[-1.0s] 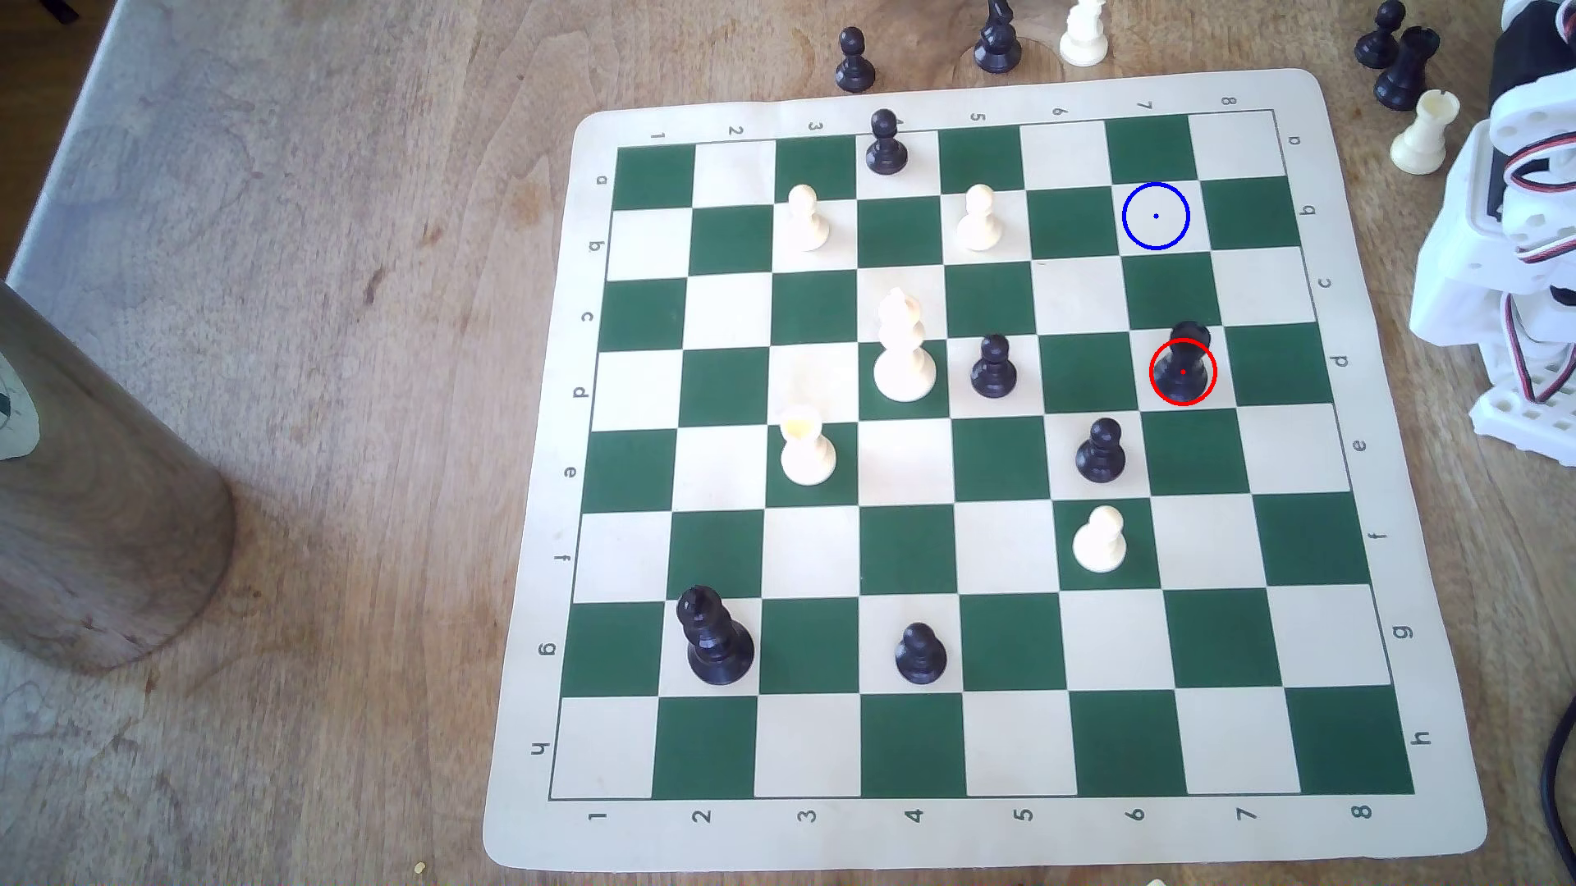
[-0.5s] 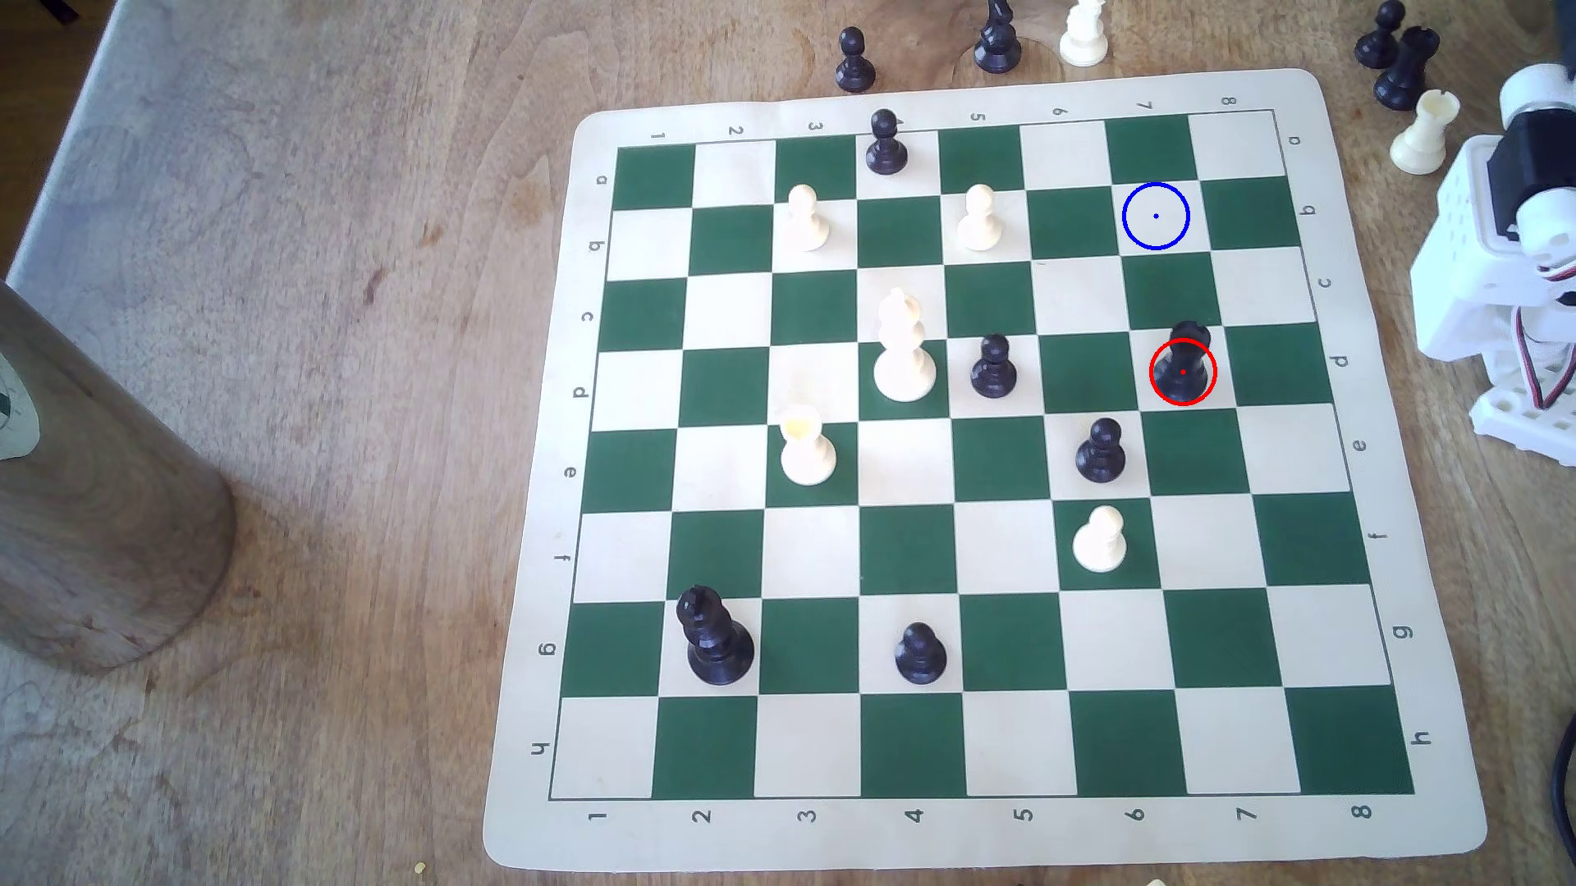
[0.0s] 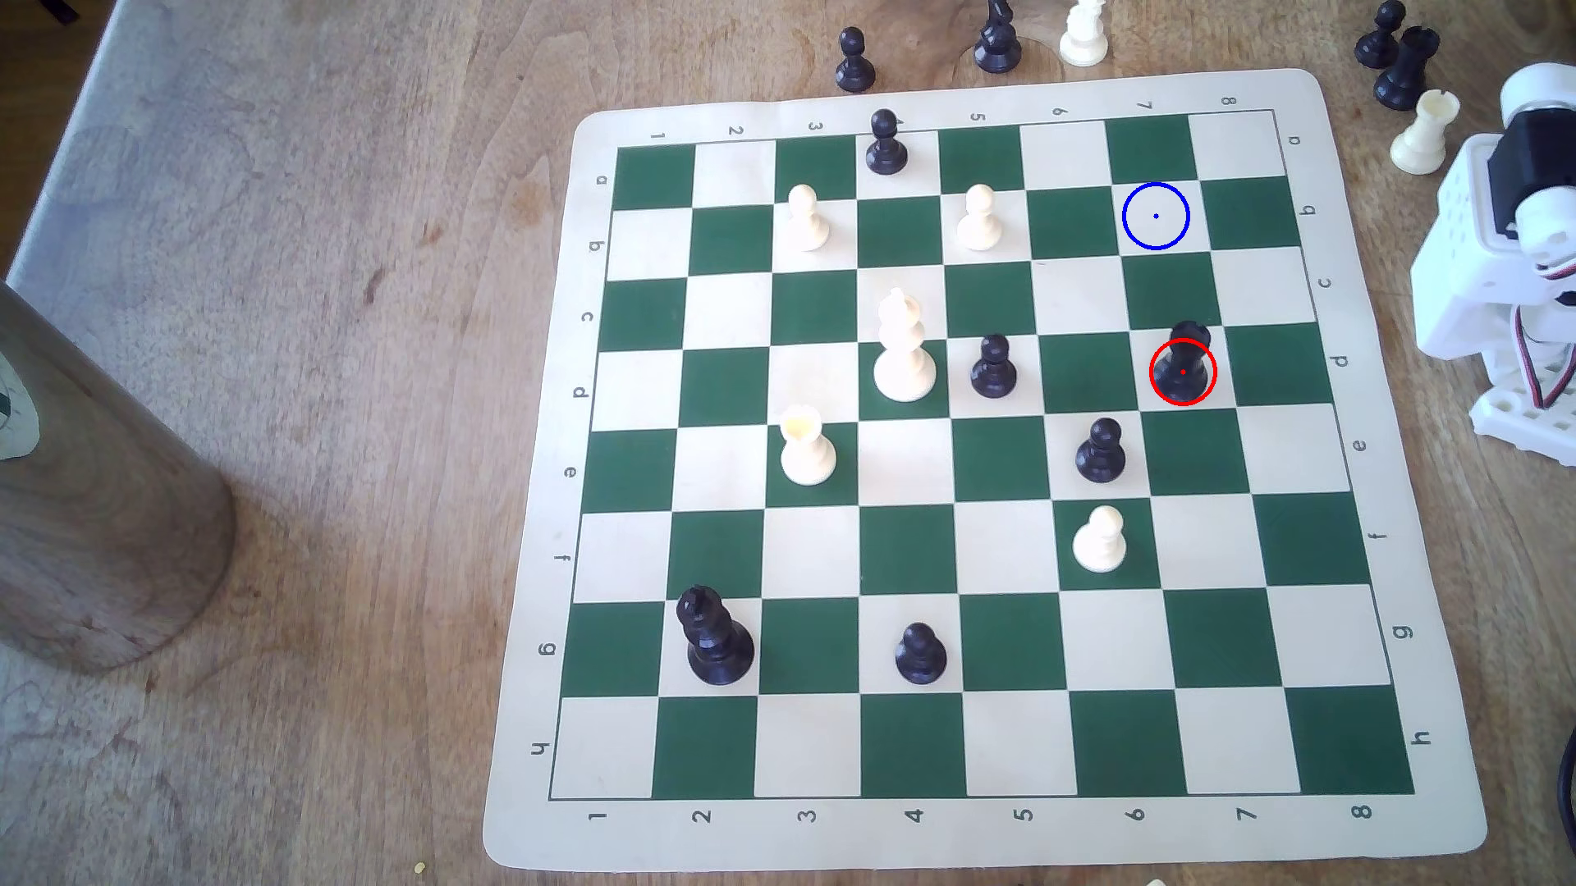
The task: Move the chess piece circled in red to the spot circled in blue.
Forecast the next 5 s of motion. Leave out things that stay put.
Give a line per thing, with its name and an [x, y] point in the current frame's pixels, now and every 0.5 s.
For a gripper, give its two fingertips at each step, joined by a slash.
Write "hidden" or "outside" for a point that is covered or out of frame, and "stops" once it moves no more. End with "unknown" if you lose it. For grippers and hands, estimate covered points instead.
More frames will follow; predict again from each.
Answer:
black chess piece: [1185, 364] [1185, 364] [1185, 364] [1185, 364] [1185, 364] [1188, 341] [1194, 301] [1184, 245] [1162, 178] [1153, 190] [1155, 204]
gripper: outside [1227, 107]/[1227, 107] [1206, 278]/[1230, 244] [1194, 335]/[1215, 299] [1172, 367]/[1193, 330] [1162, 371]/[1177, 347] [1186, 360]/[1195, 343] [1197, 171]/[1210, 157] [1153, 155]/[1167, 143] [1138, 189]/[1151, 177] [1135, 195]/[1148, 182]

